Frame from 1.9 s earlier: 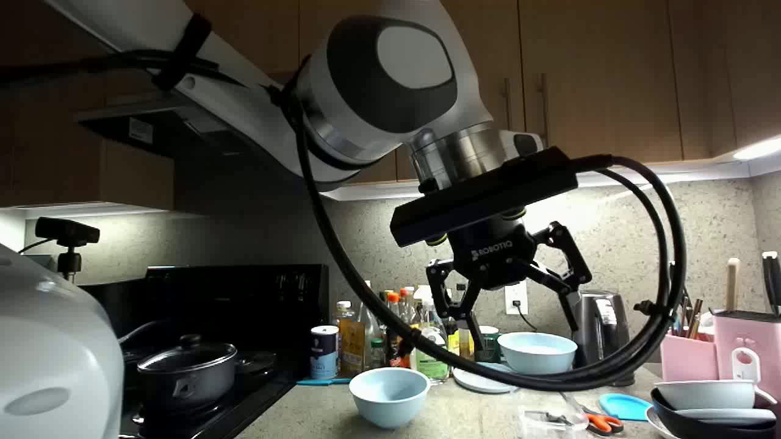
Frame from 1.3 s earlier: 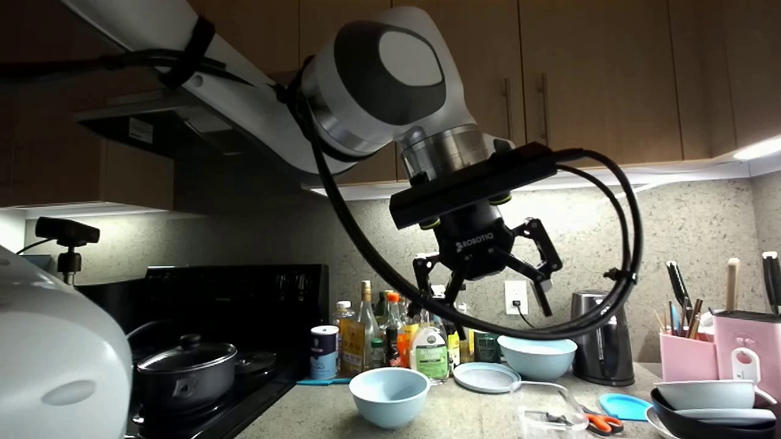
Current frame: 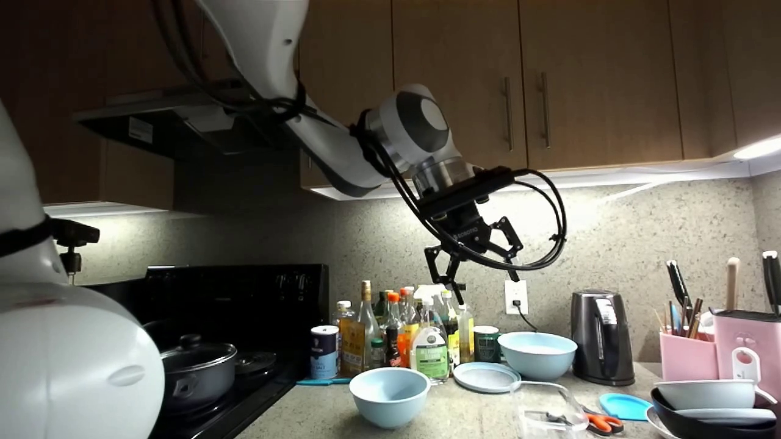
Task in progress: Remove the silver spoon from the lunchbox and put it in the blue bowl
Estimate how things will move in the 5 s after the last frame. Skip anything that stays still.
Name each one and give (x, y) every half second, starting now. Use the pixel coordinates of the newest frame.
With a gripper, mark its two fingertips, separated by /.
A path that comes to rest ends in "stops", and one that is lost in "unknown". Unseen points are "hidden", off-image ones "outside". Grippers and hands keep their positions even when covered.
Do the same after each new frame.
gripper: (514, 283)/(464, 304) (525, 296)/(479, 315) (547, 320)/(501, 338) (571, 349)/(527, 365) (571, 352)/(529, 367) (581, 378)/(536, 391) (587, 407)/(541, 415) (591, 407)/(542, 411) (586, 399)/(535, 401) (585, 413)/(532, 414) (577, 429)/(538, 427)

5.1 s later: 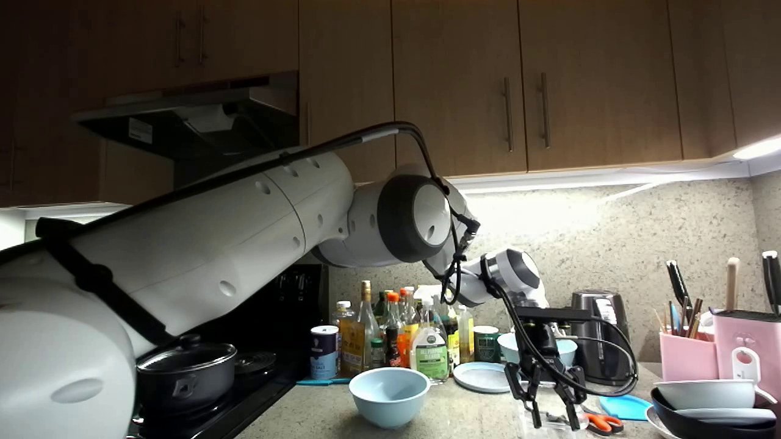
silver spoon: (549, 418) (549, 418) (549, 418) (549, 418) (550, 417) (547, 406) (544, 372) (532, 356) (517, 359) (493, 368) (465, 365)
gripper: (577, 430)/(540, 428) (579, 425)/(548, 424) (585, 429)/(536, 426) outside/(547, 438) (572, 435)/(562, 435) (573, 423)/(565, 423) (569, 380)/(561, 380) (547, 361)/(539, 361) (534, 361)/(526, 361) (512, 365)/(504, 366) (484, 357)/(478, 359)

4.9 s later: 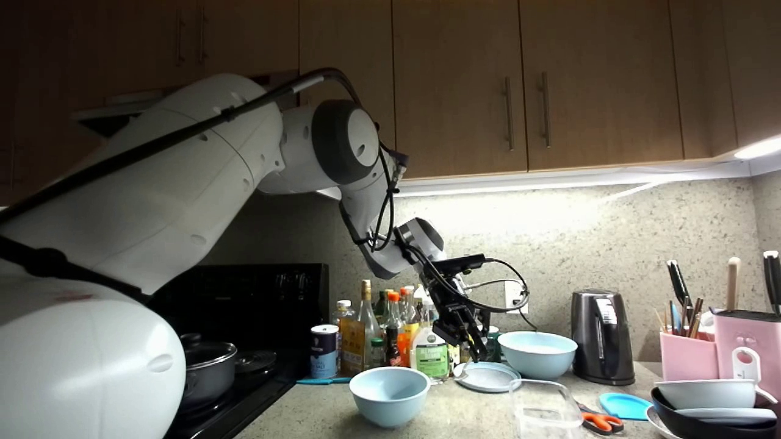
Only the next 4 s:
silver spoon: (467, 365) (450, 369) (432, 374) (419, 380) (422, 387) stops
gripper: (487, 359)/(480, 361) (475, 350)/(469, 353) (461, 354)/(455, 357) (445, 355)/(440, 358) (451, 369)/(447, 372) (467, 377)/(457, 384) (470, 361)/(448, 376) (477, 335)/(448, 356) (477, 336)/(447, 357)

